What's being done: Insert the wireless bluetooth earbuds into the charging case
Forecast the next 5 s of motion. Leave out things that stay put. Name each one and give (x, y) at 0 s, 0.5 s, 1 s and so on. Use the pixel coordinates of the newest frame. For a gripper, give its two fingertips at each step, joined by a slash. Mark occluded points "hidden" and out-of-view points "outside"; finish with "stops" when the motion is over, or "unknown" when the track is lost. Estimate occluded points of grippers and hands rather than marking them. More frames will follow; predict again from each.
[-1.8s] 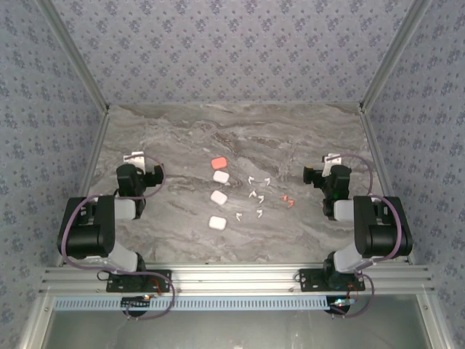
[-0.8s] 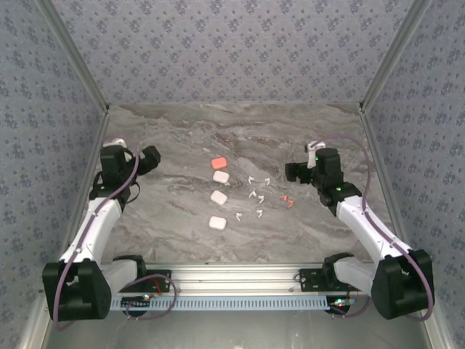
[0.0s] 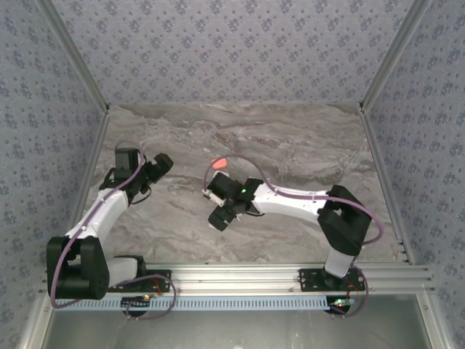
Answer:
white charging case: (217, 222) hidden hidden hidden (236, 164) (236, 164) (237, 163) (235, 154) (237, 151) (241, 152) (242, 151)
robot's left gripper: (153, 179)/(169, 163) (152, 181)/(168, 164) (152, 183)/(168, 166) (159, 174)/(175, 161) (205, 161)/(216, 158) (229, 164)/(236, 163) (233, 165)/(236, 164) (227, 155)/(230, 156) (237, 155)/(238, 159) stops
robot's right gripper: (217, 220)/(233, 200) (216, 231)/(225, 212) (218, 231)/(223, 219) (226, 209)/(231, 200) (236, 170)/(242, 160) (234, 170)/(240, 160) (234, 171)/(240, 160) (246, 170)/(262, 150) (250, 158)/(263, 141) (246, 157)/(259, 140) (252, 146)/(266, 129)

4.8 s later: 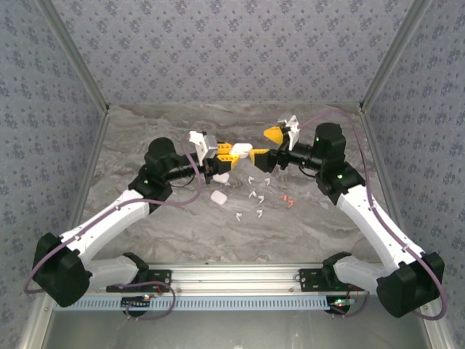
white charging case: (241, 151) (242, 151) (229, 160) (222, 166) (219, 168) (220, 169) (220, 169) (224, 168) (236, 167) (242, 167) (243, 167)
white earbud: (259, 213) (259, 213) (259, 213) (259, 213) (259, 213) (259, 213) (259, 213) hidden (255, 162) (248, 163) (245, 166)
robot's left gripper: (237, 152)/(238, 156) (238, 153)/(240, 158) (226, 169)/(228, 172) (217, 171)/(219, 175) (216, 172)/(219, 176) (216, 173)/(219, 176) (217, 174)/(219, 177) (220, 173)/(222, 176) (233, 170)/(235, 173) (239, 169)/(241, 172) (240, 169)/(241, 173)
robot's right gripper: (250, 151)/(264, 134) (253, 146)/(267, 130) (268, 166)/(283, 162) (260, 205)/(272, 203) (257, 209)/(266, 207) (256, 211)/(264, 209) (257, 211)/(263, 210) (258, 191)/(263, 189) (257, 164)/(261, 160) (252, 161)/(256, 157) (250, 161)/(254, 156)

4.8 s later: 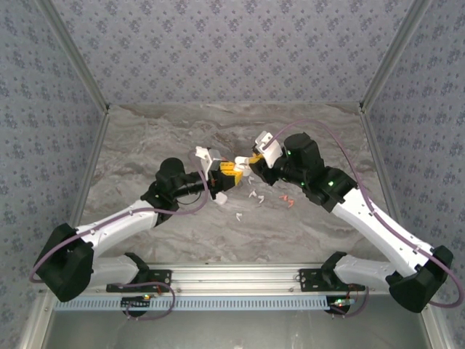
white charging case: (243, 167) (243, 167) (243, 165) (243, 162) (213, 154) (182, 147) (180, 150) (181, 150) (181, 151) (191, 155) (208, 158)
white earbud: (246, 165) (245, 166) (245, 165) (244, 162) (214, 154) (183, 147) (182, 150) (182, 150) (182, 151) (193, 155) (210, 158)
white earbud: (238, 216) (238, 216) (238, 216) (238, 216) (238, 216) (238, 216) (238, 216) hidden hidden hidden (242, 175)
robot's left gripper: (240, 169)/(241, 173) (240, 169)/(241, 173) (240, 168)/(242, 172) (240, 167)/(242, 170) (218, 156)/(220, 159) (180, 152)/(183, 154) (179, 155)/(182, 157) (179, 156)/(183, 157) (179, 156)/(183, 157) (180, 157)/(184, 159) (208, 163)/(210, 165)
robot's right gripper: (250, 161)/(254, 156) (249, 163)/(253, 158) (248, 165)/(253, 159) (253, 159)/(265, 148) (254, 179)/(265, 174) (239, 214)/(250, 208) (229, 213)/(238, 207) (232, 218)/(239, 212) (236, 220)/(241, 215) (240, 215)/(242, 213) (246, 173)/(249, 171)

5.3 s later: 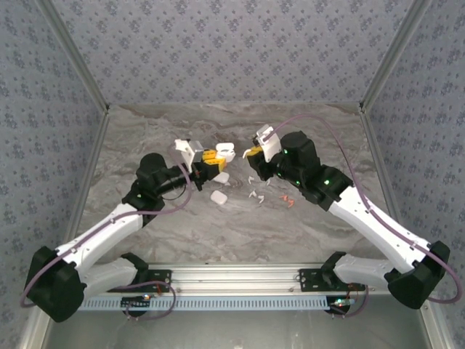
white charging case: (225, 153) (235, 155) (235, 156) (236, 156) (236, 156) (237, 156) (238, 156) (237, 159) (232, 159) (187, 154) (190, 161)
white earbud: (227, 153) (238, 155) hidden hidden hidden (239, 156) hidden hidden hidden hidden hidden
white earbud: (246, 153) (238, 148) (235, 151) (233, 154) (232, 156) (233, 156) (234, 156) hidden hidden hidden hidden
robot's left gripper: (222, 156)/(224, 159) (232, 158)/(234, 162) (232, 159)/(234, 162) (233, 159)/(235, 163) (233, 159)/(235, 162) (234, 159)/(236, 162) (235, 159)/(237, 163) (235, 159)/(237, 163) (229, 159)/(231, 162) (187, 156)/(189, 155) (189, 166)/(191, 164)
robot's right gripper: (248, 154)/(251, 152) (241, 149)/(243, 146) (238, 152)/(240, 149) (235, 157)/(238, 153) (235, 152)/(245, 141) (245, 152)/(261, 140) (230, 162)/(243, 151) (234, 164)/(245, 150) (250, 150)/(270, 140) (274, 155)/(298, 157) (274, 156)/(297, 159)

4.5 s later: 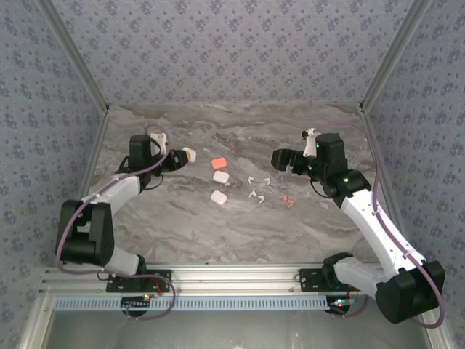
white charging case: (187, 154) (190, 161) (192, 167) (192, 167) (192, 167) (192, 167) (192, 167) hidden hidden hidden hidden
white charging case: (219, 197) (219, 197) (219, 197) (219, 197) (219, 197) hidden hidden hidden (235, 163) stops
robot's left gripper: (187, 156)/(189, 156) (189, 166)/(191, 164) (186, 169)/(192, 164) (167, 157)/(179, 151) (139, 166)/(160, 158) (138, 169)/(159, 160) (139, 169)/(160, 161) (157, 164)/(173, 160) (209, 158)/(218, 164) (227, 161)/(232, 164) (231, 161)/(233, 163)
robot's right gripper: (275, 155)/(298, 157) (274, 156)/(297, 159) (274, 157)/(297, 160) (260, 176)/(285, 173) (221, 199)/(241, 183) (215, 207)/(229, 191) (218, 205)/(226, 196) (226, 186)/(234, 178) (236, 168)/(244, 159) stops

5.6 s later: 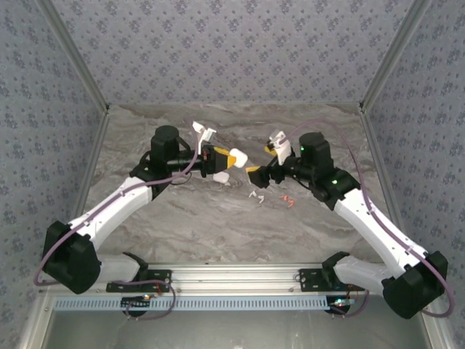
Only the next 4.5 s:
robot's right gripper: (247, 170)/(264, 151) (249, 155)/(263, 141) (252, 151)/(265, 140) (246, 157)/(260, 142) (248, 151)/(260, 139) (252, 147)/(265, 136) (266, 164)/(281, 161) (264, 194)/(277, 192) (259, 197)/(269, 195) (257, 196)/(265, 195)

